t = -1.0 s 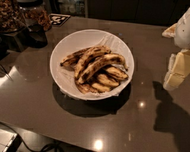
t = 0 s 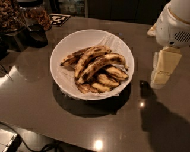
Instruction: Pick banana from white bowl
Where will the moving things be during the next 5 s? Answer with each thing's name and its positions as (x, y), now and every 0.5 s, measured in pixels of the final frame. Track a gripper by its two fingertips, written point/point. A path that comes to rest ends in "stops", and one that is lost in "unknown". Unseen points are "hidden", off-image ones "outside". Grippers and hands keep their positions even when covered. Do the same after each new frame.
robot gripper: (157, 87)/(149, 33) (154, 88)/(145, 33) (142, 93)/(131, 35) (130, 91)/(119, 33) (121, 87)/(112, 32) (115, 82)/(106, 33) (111, 78)/(104, 35) (109, 76)/(103, 38) (108, 75)/(102, 41) (106, 78)/(101, 46) (105, 73)/(101, 52)

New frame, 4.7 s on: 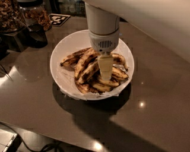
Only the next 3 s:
brown-spotted banana: (102, 64) (102, 64) (102, 64) (102, 65) (103, 65) (104, 65) (106, 64)
robot gripper: (106, 79)/(101, 47) (104, 71)/(102, 55) (104, 68)/(102, 57) (105, 69)/(103, 58) (105, 69)/(104, 58) (107, 69)/(105, 56) (110, 69)/(107, 55)

